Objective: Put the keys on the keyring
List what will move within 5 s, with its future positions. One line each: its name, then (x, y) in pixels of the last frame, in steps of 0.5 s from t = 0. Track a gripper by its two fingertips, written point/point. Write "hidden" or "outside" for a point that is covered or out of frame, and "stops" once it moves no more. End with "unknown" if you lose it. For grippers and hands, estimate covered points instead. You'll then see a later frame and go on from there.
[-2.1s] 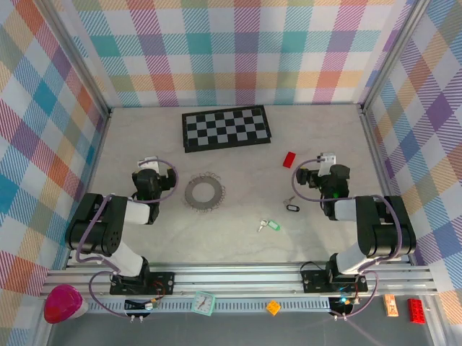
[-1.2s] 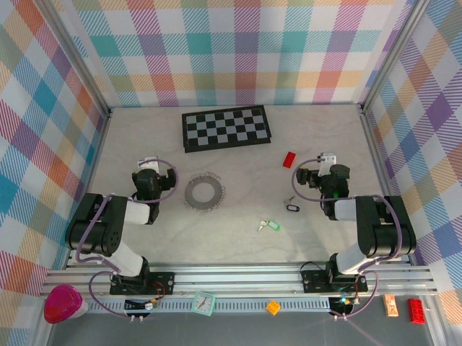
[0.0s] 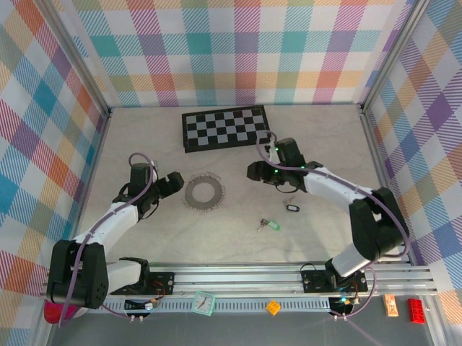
metal disc with keyrings: (204, 192) (204, 192) (204, 192) (204, 192) (204, 192) (211, 186) (233, 181) (227, 196) (225, 202) (226, 209) (227, 210)
robot's left gripper: (161, 189)/(179, 180) (169, 200)/(187, 191) (170, 202)/(188, 193) (169, 202)/(187, 192) (169, 201)/(187, 192) (162, 192)/(181, 184) (167, 173)/(182, 174) (202, 166)/(205, 170) (219, 185)/(220, 191) (221, 194)/(221, 199) (222, 199)/(222, 199)
robot's right gripper: (249, 174)/(259, 176) (227, 176)/(235, 178) (217, 177)/(223, 179) (216, 177)/(220, 178) (217, 179)/(217, 179) (223, 171)/(223, 171) (230, 169)/(230, 168) (229, 180)/(229, 180) (226, 187)/(226, 187) (223, 195)/(223, 195) (222, 197)/(222, 197)

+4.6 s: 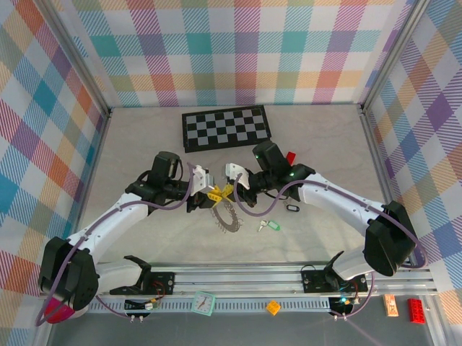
robot's right gripper: (223, 196)/(223, 196) (222, 197)/(222, 197) (227, 200)/(228, 190) (229, 202)/(230, 194) (226, 200)/(226, 198) (227, 198)/(227, 198) (226, 200)/(226, 200) (237, 199)/(237, 192) (231, 197)/(231, 192) (229, 197)/(229, 196) (227, 196)/(227, 196)

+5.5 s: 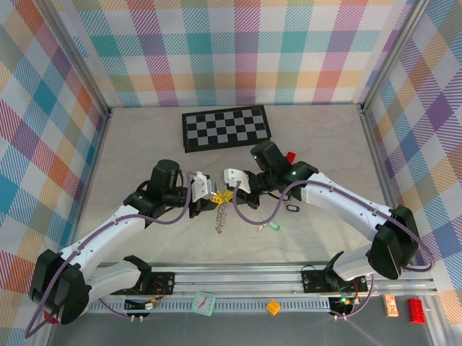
robot's right gripper: (225, 200)/(225, 200) (235, 201)/(235, 192) (230, 199)/(231, 192) (229, 198)/(229, 198) (227, 198)/(227, 198) (232, 205)/(232, 196) (230, 203)/(230, 197) (228, 201)/(228, 201) (230, 202)/(230, 202) (230, 204)/(230, 200) (237, 207)/(238, 196)

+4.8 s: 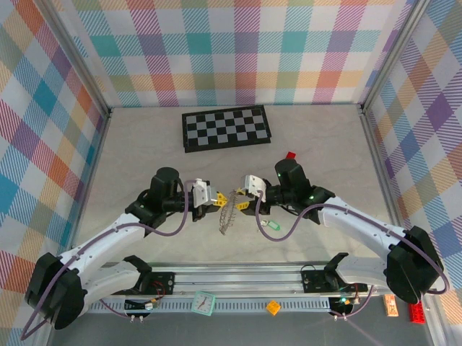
metal disc with keyrings: (229, 212) (230, 211) (230, 213) (229, 210) (227, 204) (225, 198) (221, 205) stops
robot's left gripper: (227, 202)/(227, 202) (228, 204)/(228, 204) (228, 204)/(228, 204) (228, 204)/(228, 204) (221, 187)/(221, 187) (219, 187)/(219, 187) (218, 195)/(218, 195) stops
robot's right gripper: (236, 206)/(237, 195) (235, 207)/(235, 197) (232, 204)/(232, 199) (234, 207)/(234, 198) (241, 210)/(244, 202) (243, 208)/(248, 203) (242, 218)/(245, 210) (229, 212)/(232, 207) (233, 216)/(237, 211) (235, 219)/(238, 215) (236, 219)/(237, 217)

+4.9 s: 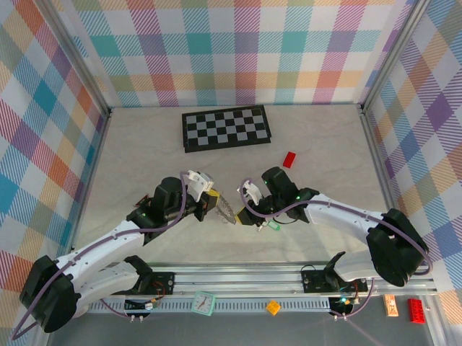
metal disc with keyrings: (223, 206) (223, 206) (223, 206) (224, 206) (231, 205) (235, 201) (241, 197) (245, 200) (254, 203) (252, 201) (250, 200)
robot's left gripper: (219, 196)/(219, 196) (219, 196)/(219, 196) (219, 196)/(219, 196) (219, 196)/(219, 196) (208, 183)/(216, 189) (206, 178)/(215, 186) (215, 170)/(223, 177) (214, 167)/(221, 172) (215, 177)/(220, 181) (225, 193)/(228, 198) (231, 206)/(234, 211)
robot's right gripper: (235, 219)/(237, 217) (236, 220)/(237, 218) (235, 221)/(236, 219) (235, 220)/(235, 220) (238, 208)/(238, 208) (243, 203)/(243, 203) (248, 192)/(248, 192) (247, 202)/(247, 202) (255, 213)/(255, 213) (251, 208)/(251, 208) (245, 207)/(245, 207)

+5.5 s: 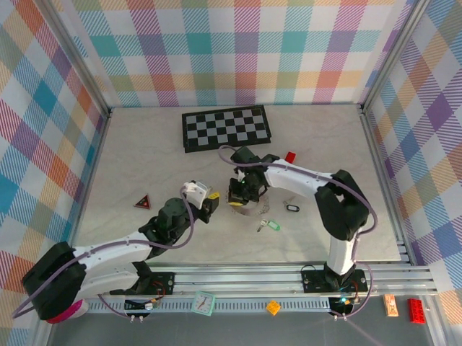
metal disc with keyrings: (248, 199) (249, 199) (249, 199) (249, 200) (249, 200) (249, 200) (248, 200) (248, 200) (243, 199) (240, 204) (238, 208)
robot's left gripper: (212, 189)/(218, 193) (202, 189)/(210, 192) (203, 191)/(210, 193) (189, 184)/(197, 186) (189, 186)/(197, 188) (190, 186)/(198, 188) (190, 186)/(198, 188) (190, 185)/(198, 187) (199, 190)/(205, 193) (223, 204)/(225, 208) (230, 202)/(232, 205)
robot's right gripper: (231, 203)/(232, 203) (234, 203)/(243, 202) (242, 209)/(250, 207) (246, 222)/(246, 212) (246, 223)/(244, 215) (245, 222)/(244, 216) (242, 219)/(241, 216) (240, 215)/(240, 215) (237, 206)/(237, 206) (233, 203)/(233, 203) (232, 205)/(232, 205)

